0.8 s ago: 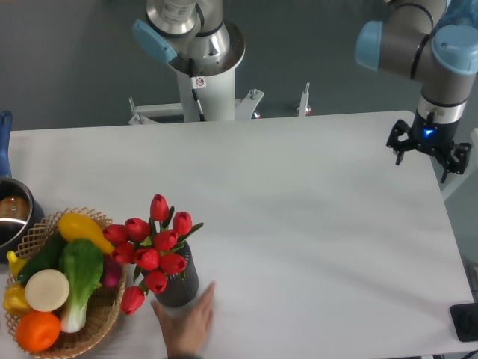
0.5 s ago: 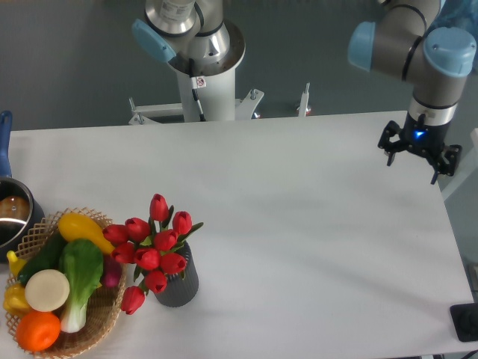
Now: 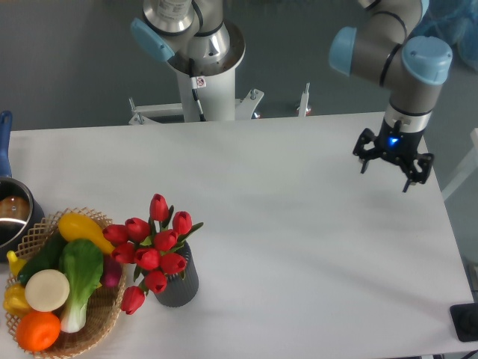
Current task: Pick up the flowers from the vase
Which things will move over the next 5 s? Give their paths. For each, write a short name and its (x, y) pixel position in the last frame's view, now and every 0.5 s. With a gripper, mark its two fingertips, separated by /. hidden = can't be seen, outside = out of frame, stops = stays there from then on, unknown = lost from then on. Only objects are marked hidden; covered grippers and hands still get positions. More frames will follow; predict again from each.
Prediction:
bouquet of red tulips: (152, 251) (152, 251) (152, 251) (152, 251) (152, 251) (152, 251) (155, 251) (161, 250) (168, 249) (178, 239) (190, 227)
gripper: (402, 187)/(364, 171) (343, 213)/(306, 194) (293, 238)/(258, 214) (263, 240)/(225, 215) (228, 248)/(191, 217) (193, 255)/(160, 220) (177, 259)/(150, 227) (169, 248)/(168, 247) (180, 247)/(180, 247) (180, 242)/(179, 241) (192, 227)/(191, 226)

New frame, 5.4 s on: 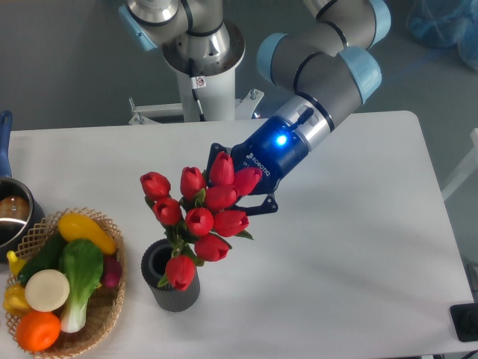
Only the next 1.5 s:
bouquet of red tulips: (199, 218) (205, 197) (234, 183) (298, 181)
gripper: (200, 221)/(200, 221) (200, 204)/(200, 203) (220, 190)/(219, 189) (307, 197)/(305, 196)

